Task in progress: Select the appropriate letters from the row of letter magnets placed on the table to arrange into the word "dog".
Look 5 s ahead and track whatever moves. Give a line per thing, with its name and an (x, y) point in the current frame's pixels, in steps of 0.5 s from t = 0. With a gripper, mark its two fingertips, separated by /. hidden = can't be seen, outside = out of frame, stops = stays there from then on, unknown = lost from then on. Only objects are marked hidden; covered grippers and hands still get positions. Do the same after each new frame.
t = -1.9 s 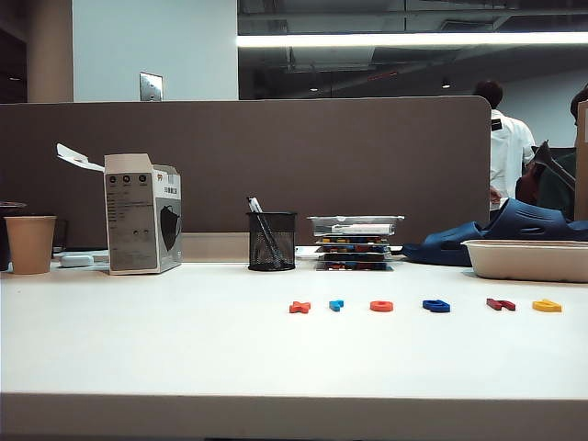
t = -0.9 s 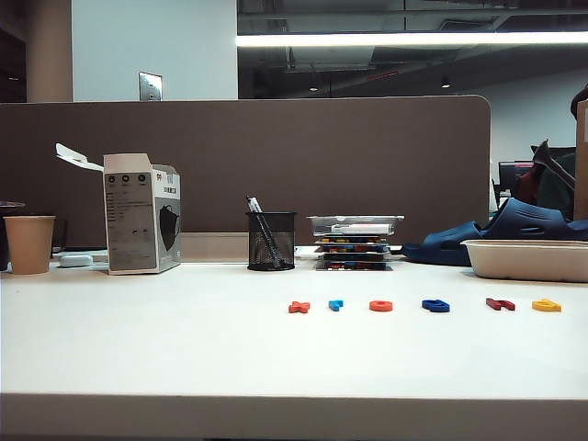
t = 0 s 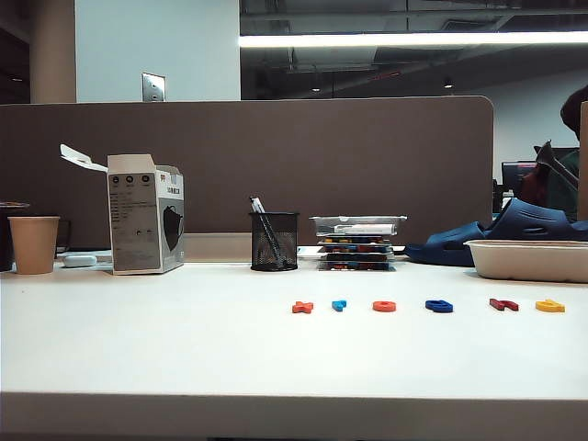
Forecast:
robot's right gripper: outside outside outside outside outside outside outside outside outside (552, 255)/outside (525, 296)/(573, 301)

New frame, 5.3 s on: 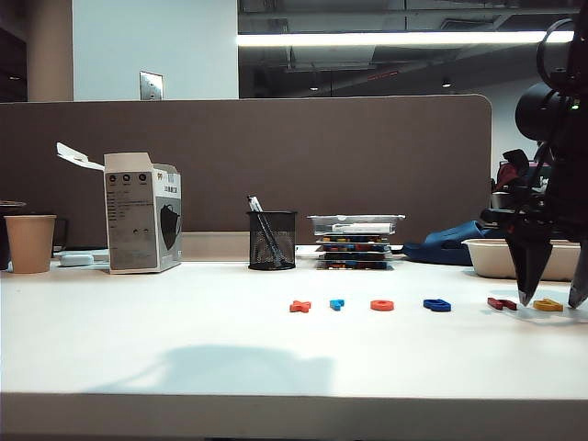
yellow letter d magnet: (548, 305) (548, 305) (548, 305) (548, 305) (548, 305) (551, 306) (558, 310) (539, 322) (467, 327) (397, 326) (393, 327)
robot's right gripper: (526, 304)/(574, 306) (525, 308)/(570, 308) (531, 309)/(567, 310) (535, 309)/(561, 310) (538, 309)/(558, 310) (538, 309)/(557, 309) (552, 317)/(571, 317) (542, 328)/(564, 329) (454, 330)/(476, 335) (386, 323)/(408, 330) (391, 323)/(425, 333)

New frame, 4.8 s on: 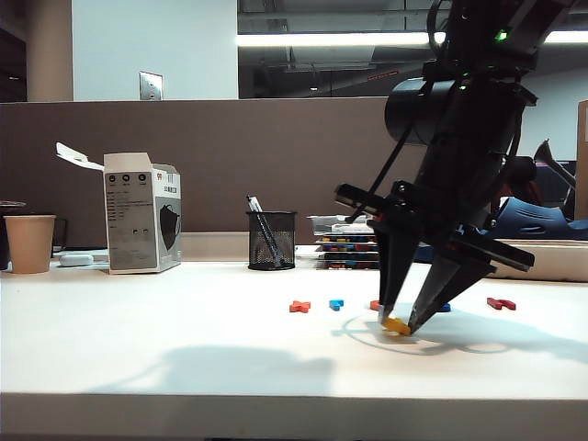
robot's right gripper: (387, 323)/(412, 332) (387, 317)/(436, 330) (383, 255)/(426, 261) (371, 282)/(412, 289) (356, 297)/(396, 305) (361, 300)/(401, 306) (366, 304)/(406, 308) (370, 310)/(405, 312) (369, 316)/(402, 317) (373, 316)/(398, 317) (370, 314)/(394, 316)

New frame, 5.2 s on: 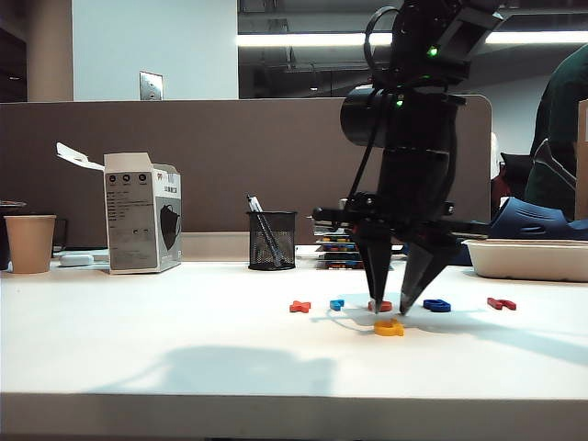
red letter o magnet: (379, 306) (379, 306) (374, 305) (372, 305) (372, 305) (377, 307) (388, 310) (406, 315) (425, 322) (439, 327) (450, 330)
robot's right gripper: (377, 313)/(402, 314) (366, 308)/(396, 311) (361, 309)/(391, 310) (360, 313)/(389, 314) (368, 315)/(387, 315) (370, 315)/(390, 316) (385, 322)/(405, 322) (400, 324)/(421, 323) (432, 346)/(454, 345) (438, 349)/(460, 347) (442, 354)/(468, 353)

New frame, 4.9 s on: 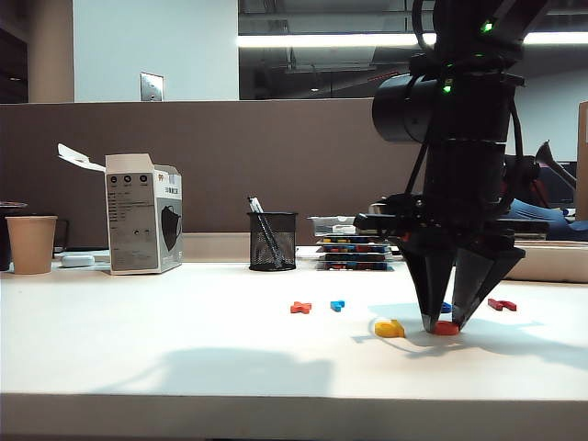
red letter o magnet: (445, 328) (460, 333) stops
dark blue letter g magnet: (436, 306) (436, 306) (436, 306) (436, 306) (436, 306) (436, 306) (441, 307) (449, 311) (456, 317) stops
robot's right gripper: (443, 355)/(466, 354) (463, 355)/(494, 353) (447, 348)/(504, 345) (418, 283)/(467, 282) (419, 269)/(465, 271) (411, 303)/(456, 306) (432, 306)/(446, 307) (448, 311)/(462, 311) (499, 321)/(509, 321) (455, 263)/(481, 266) (439, 270)/(479, 275)

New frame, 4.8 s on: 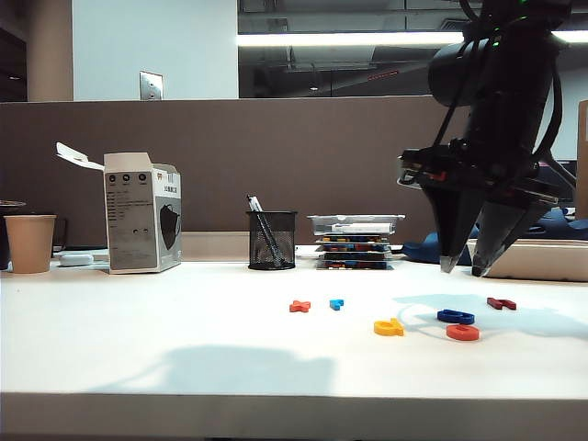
dark blue letter g magnet: (456, 317) (456, 317) (456, 317) (460, 316) (463, 315) (502, 327) (512, 329) stops
robot's right gripper: (446, 269)/(475, 273) (438, 296)/(480, 300) (438, 312)/(477, 315) (453, 322)/(480, 320) (468, 324)/(483, 322) (503, 336)/(520, 334) (518, 342)/(539, 341) (529, 337)/(558, 335) (527, 297)/(555, 294) (531, 300)/(559, 297) (538, 315)/(538, 315)

